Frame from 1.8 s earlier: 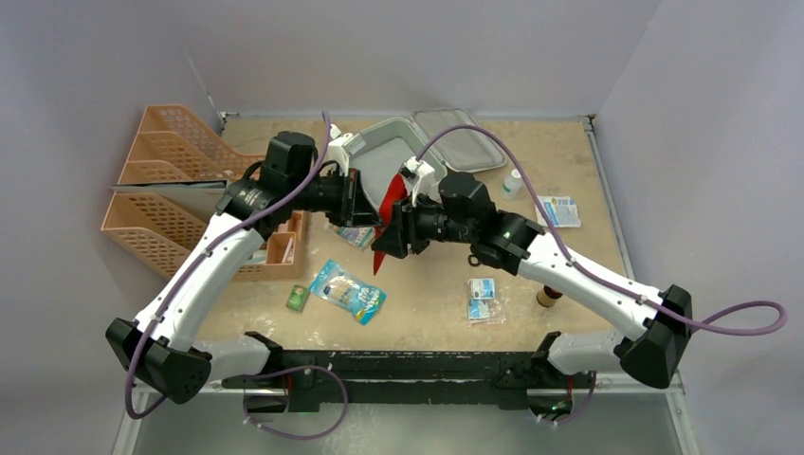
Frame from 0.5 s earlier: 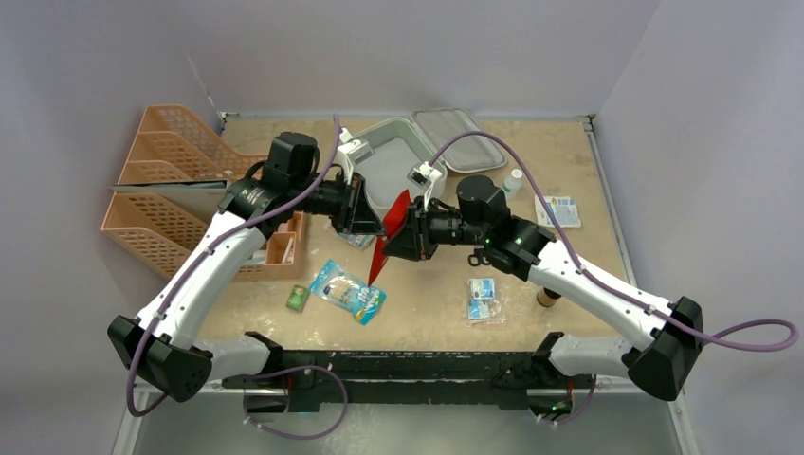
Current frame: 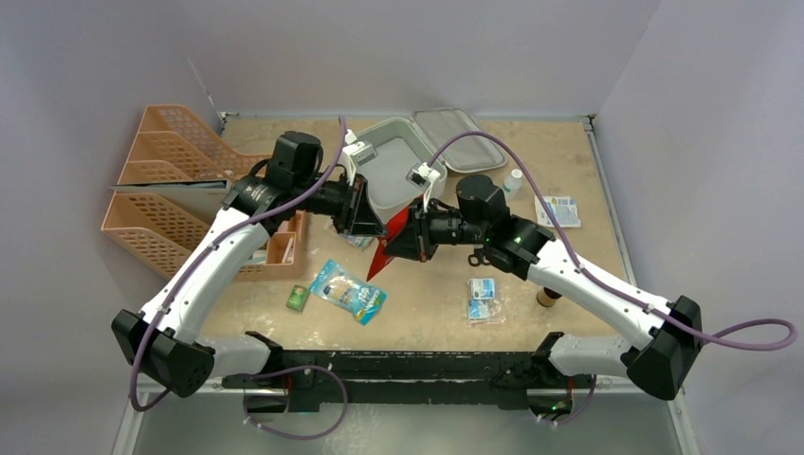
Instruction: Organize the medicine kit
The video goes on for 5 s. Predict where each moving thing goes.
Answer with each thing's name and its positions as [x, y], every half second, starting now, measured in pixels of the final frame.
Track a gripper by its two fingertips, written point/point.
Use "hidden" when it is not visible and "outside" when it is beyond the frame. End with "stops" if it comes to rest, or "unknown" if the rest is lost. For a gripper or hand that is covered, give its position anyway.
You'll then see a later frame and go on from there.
red first aid pouch: [391, 241] [362, 257] [388, 238] [376, 238] [383, 229] [389, 224] [378, 226] [378, 226] [377, 225] [381, 221] [384, 222]
robot's left gripper: [388, 232]/[389, 233] [380, 211]/[387, 218] [360, 206]/[374, 222] [367, 208]/[377, 225] [370, 207]/[377, 217] [380, 211]/[382, 214] [385, 214]/[386, 216] [385, 218]/[385, 219] [379, 211]/[380, 212] [375, 203]/[376, 205] [377, 202]/[378, 203]
robot's right gripper: [383, 249]/[383, 249] [375, 239]/[375, 239] [376, 227]/[376, 227] [375, 221]/[375, 221] [377, 219]/[377, 219] [376, 219]/[376, 219] [386, 217]/[386, 217] [391, 220]/[391, 220] [395, 223]/[395, 223] [414, 223]/[414, 223] [416, 217]/[416, 217]

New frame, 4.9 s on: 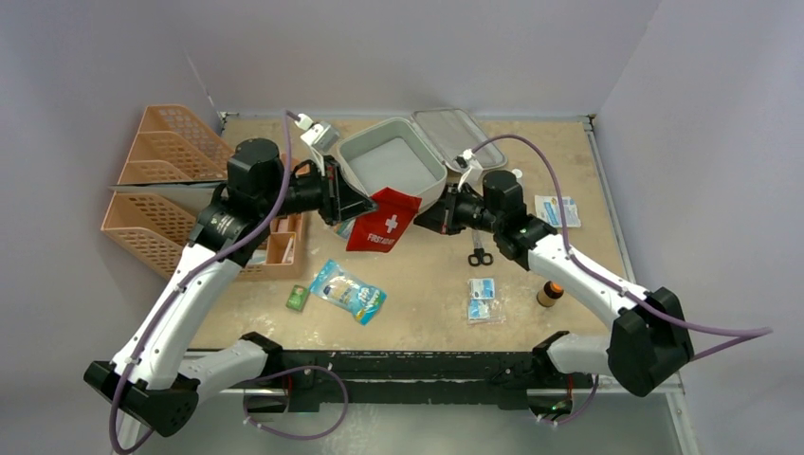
red first aid pouch: [383, 220] [387, 237] [391, 255] [394, 256] [404, 239] [407, 219] [402, 204] [400, 201] [396, 199] [391, 196] [386, 197]
robot's left gripper: [377, 204]/[378, 205] [378, 210]/[379, 211] [385, 234]/[386, 235] [389, 235]/[389, 236] [365, 200]/[380, 211] [366, 203]/[382, 211] [377, 200]/[391, 208] [373, 200]/[388, 208] [370, 199]/[385, 212] [357, 199]/[376, 214] [365, 197]/[380, 213]
robot's right gripper: [416, 219]/[416, 219] [421, 225]/[430, 219] [415, 235]/[423, 219] [405, 237]/[405, 236] [413, 230]/[413, 230] [416, 199]/[416, 199] [417, 187]/[417, 187] [418, 182]/[418, 182] [411, 182]/[411, 182] stops

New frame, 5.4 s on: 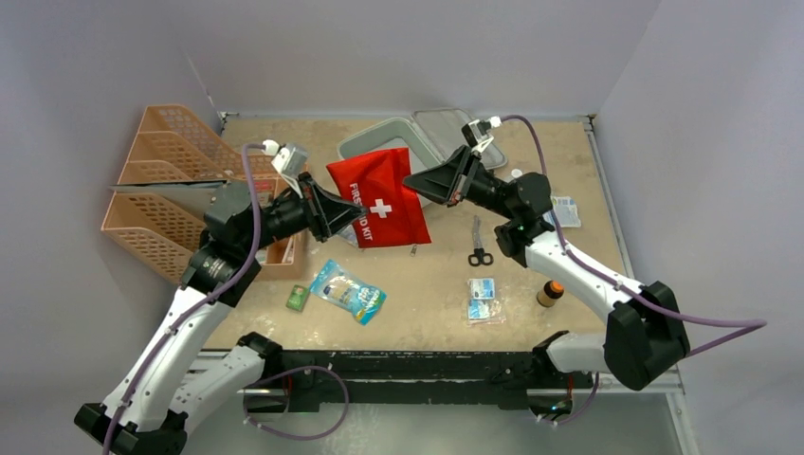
red first aid pouch: [379, 199] [386, 169] [393, 147] [399, 158] [404, 169] stops
robot's left gripper: [366, 206]/[367, 208] [375, 188]/[376, 189] [382, 148]/[384, 147] [385, 152]/[387, 151] [388, 165]/[393, 161] [385, 167]/[388, 165] stops
robot's right gripper: [403, 180]/[403, 180] [429, 185]/[441, 190] [447, 212]/[468, 213] [457, 219]/[481, 217] stops

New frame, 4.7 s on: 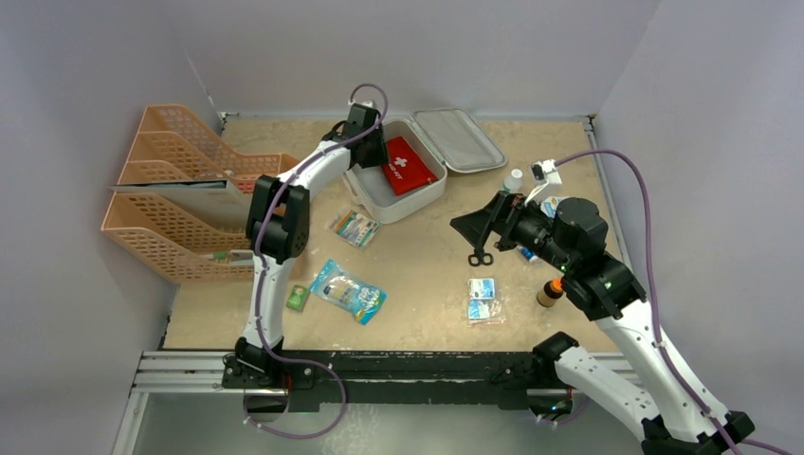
robot's left gripper: [380, 162]/[389, 160] [383, 167]/[388, 166] [382, 165]/[392, 163] [384, 145]/[391, 144] [385, 164]/[391, 164] [391, 156]/[399, 155] [358, 147]/[384, 154] [328, 218]/[357, 227] [324, 221]/[353, 231] stops
robot's right gripper: [453, 219]/[479, 217] [453, 218]/[479, 215] [454, 217]/[480, 215] [456, 218]/[482, 215] [455, 220]/[482, 218] [453, 219]/[481, 220] [466, 201]/[504, 206] [489, 174]/[517, 173] [505, 172]/[530, 174] [502, 177]/[520, 178] [508, 173]/[517, 174]

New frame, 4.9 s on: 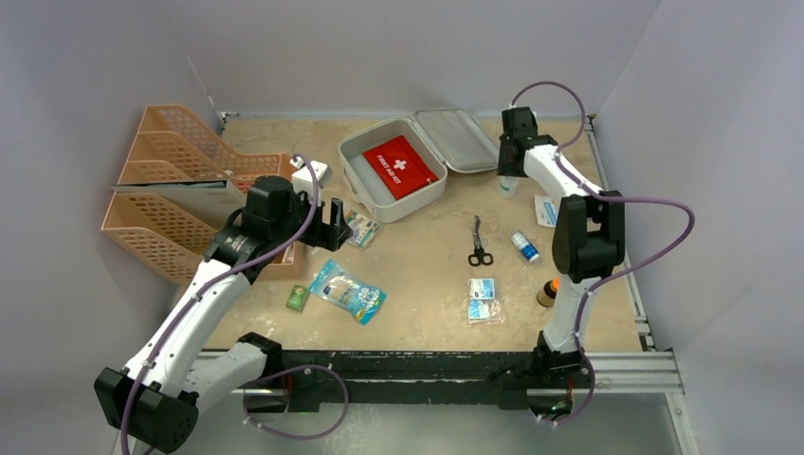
white bottle with green label: [510, 181] [479, 199] [444, 218] [416, 227] [410, 225] [412, 219] [413, 207] hidden hidden hidden hidden
robot's left gripper: [325, 221]/[352, 231] [331, 222]/[355, 233] [360, 216]/[378, 226] [391, 213]/[402, 222] [407, 221]/[413, 228] [412, 223]/[416, 228] [408, 206]/[416, 211] [385, 177]/[400, 178] [372, 156]/[385, 154] [357, 168]/[370, 163] [359, 168]/[371, 163]
robot's right gripper: [507, 173]/[517, 174] [507, 176]/[517, 177] [455, 204]/[461, 205] [426, 216]/[429, 216] [424, 209]/[426, 209] [424, 208]/[427, 208] [434, 194]/[454, 200] [462, 195]/[491, 199] [480, 196]/[514, 197] stops

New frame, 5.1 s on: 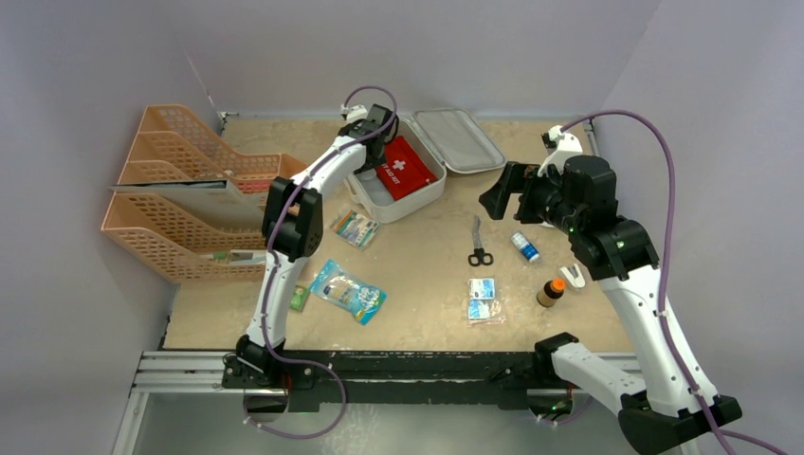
robot's left gripper: [359, 168]/[371, 163] [358, 167]/[374, 161] [370, 157]/[385, 155] [387, 171]/[398, 174] [379, 174]/[389, 178] [376, 173]/[385, 177] [382, 171]/[395, 183] [375, 158]/[384, 178] [368, 167]/[374, 185] [368, 163]/[373, 177] [376, 157]/[385, 174]

